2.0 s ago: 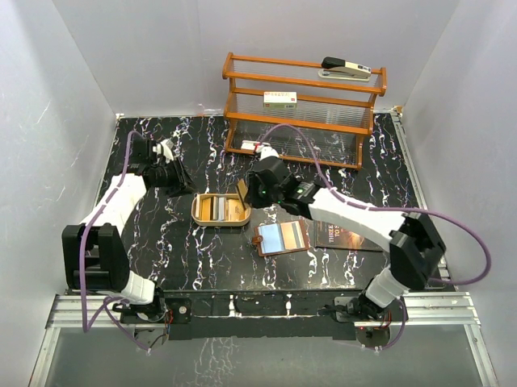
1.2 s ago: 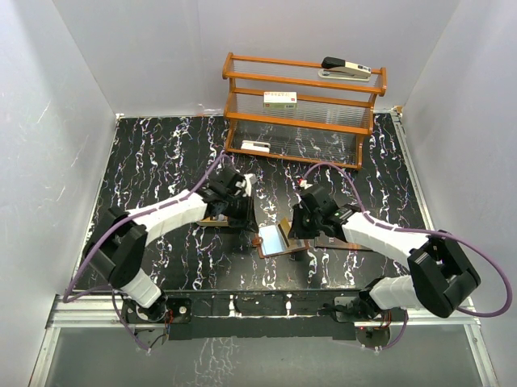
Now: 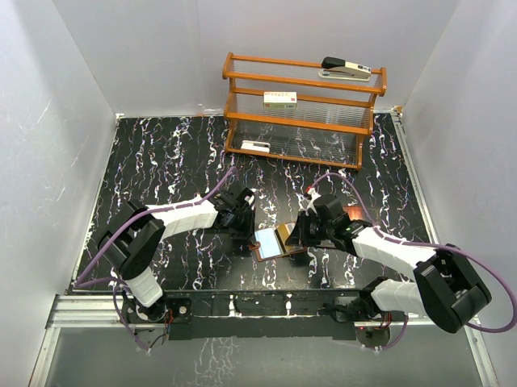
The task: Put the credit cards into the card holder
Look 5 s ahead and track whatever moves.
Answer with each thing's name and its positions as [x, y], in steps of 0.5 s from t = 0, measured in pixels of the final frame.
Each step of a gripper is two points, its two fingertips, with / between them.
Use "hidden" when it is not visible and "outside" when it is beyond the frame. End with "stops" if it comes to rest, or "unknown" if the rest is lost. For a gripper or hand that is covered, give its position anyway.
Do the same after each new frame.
gold credit card with black stripe: [285, 237] [285, 237] [284, 237] [284, 237] [284, 238] [285, 239] [286, 240] [287, 242] [285, 243] [281, 244] [277, 244]
robot's right gripper: [286, 242]/[286, 242] [285, 243]/[285, 243] [284, 242]/[284, 242] [283, 244]/[284, 244] [282, 245]/[283, 245] [286, 239]/[294, 240] [282, 238]/[288, 239] [274, 243]/[279, 243] [279, 235]/[292, 235] [274, 237]/[283, 237] [273, 240]/[280, 239]

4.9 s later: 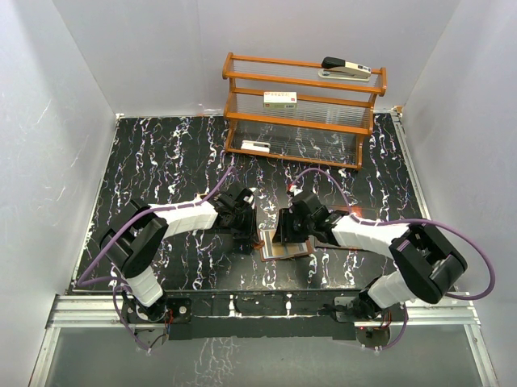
robot's left gripper: [259, 242]/[259, 242] [245, 215]/[247, 215] [197, 194]/[198, 194] [181, 201]/[182, 200] [189, 209]/[191, 208] stops
robot's right gripper: [273, 240]/[279, 240] [261, 213]/[270, 214] [223, 201]/[235, 203] [213, 206]/[227, 209] [207, 205]/[221, 208] [196, 202]/[210, 205] [198, 204]/[207, 206] [197, 204]/[206, 206] [198, 204]/[206, 206] [197, 203]/[205, 205] [203, 203]/[204, 203]

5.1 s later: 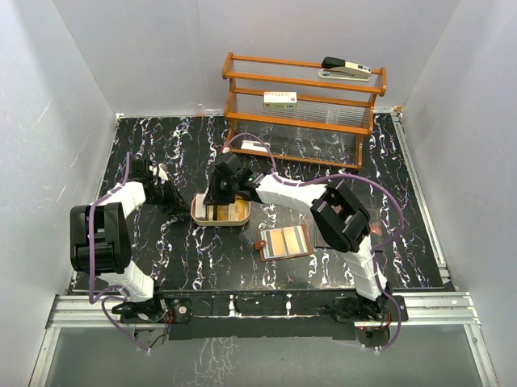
orange-gold credit card: [206, 204] [205, 196] [249, 197] [286, 213] [293, 224] [285, 215] [280, 213] [276, 216] [276, 225] [278, 232] [277, 237]
robot's left gripper: [191, 210]/[192, 209] [186, 197]/[188, 196] [210, 200]/[211, 199] [248, 217]/[249, 217] [263, 236]/[266, 236] [276, 216]/[282, 214] [280, 208]/[280, 208] [276, 211]/[276, 211] [272, 223]/[272, 223] [278, 227]/[278, 227] [277, 232]/[277, 232]
robot's right gripper: [204, 202]/[205, 202] [208, 196]/[208, 196] [238, 193]/[238, 193] [288, 211]/[288, 211] [296, 225]/[296, 225] [288, 213]/[288, 213] [286, 210]/[286, 210] [290, 216]/[298, 219] [298, 235]/[305, 236] [302, 239]/[308, 240] [302, 246]/[306, 247]

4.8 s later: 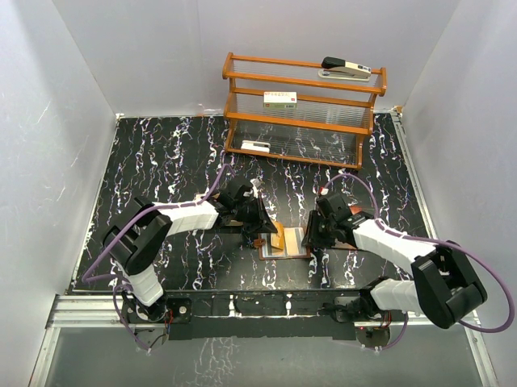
gold credit card with black stripe: [274, 244] [271, 244] [271, 244] [271, 244] [271, 244] [271, 244] [271, 243] [271, 242] [270, 242] [267, 240] [262, 238]
brown leather card holder: [284, 243] [281, 244] [280, 244] [280, 244] [280, 244] [280, 244] [280, 243] [280, 243] [280, 242] [277, 240] [271, 238]

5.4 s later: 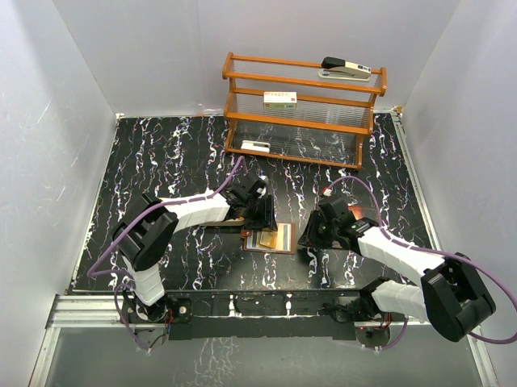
robot's left gripper: [267, 230]/[276, 229] [267, 230]/[273, 229] [271, 234]/[275, 233] [262, 229]/[271, 229] [259, 230]/[265, 230] [264, 230]/[266, 230] [259, 231]/[266, 231] [263, 232]/[268, 232] [275, 232]/[279, 232] [262, 232]/[272, 231] [265, 232]/[275, 232]
robot's right gripper: [299, 241]/[302, 242] [293, 236]/[295, 237] [284, 239]/[285, 240] stops

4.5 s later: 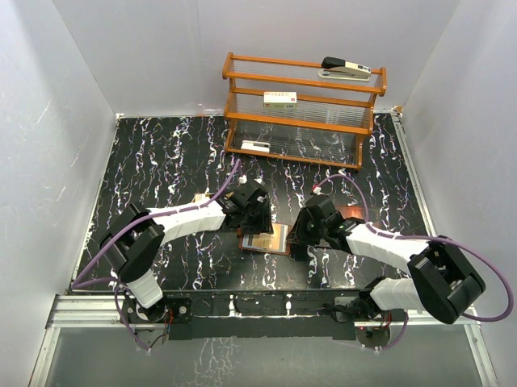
orange-gold credit card: [265, 236] [270, 236] [275, 238] [281, 239] [281, 239] [281, 239] [281, 239] [281, 240] [283, 241] hidden hidden
robot's left gripper: [262, 232]/[272, 231] [265, 232]/[275, 232] [273, 233]/[280, 232] [267, 234]/[280, 233] [248, 219]/[260, 215] [251, 225]/[264, 221] [252, 226]/[265, 222] [255, 225]/[267, 222] [268, 227]/[279, 223] [276, 221]/[286, 218] [205, 191]/[215, 185]
robot's right gripper: [288, 237]/[290, 238] [286, 239]/[288, 239] [287, 239]/[289, 239] [291, 235]/[293, 235] [266, 234]/[268, 235] [267, 238]/[267, 239] [267, 238]/[267, 238] [267, 238]/[267, 238] [273, 232]/[277, 233] [286, 222]/[292, 223] [244, 204]/[257, 206]

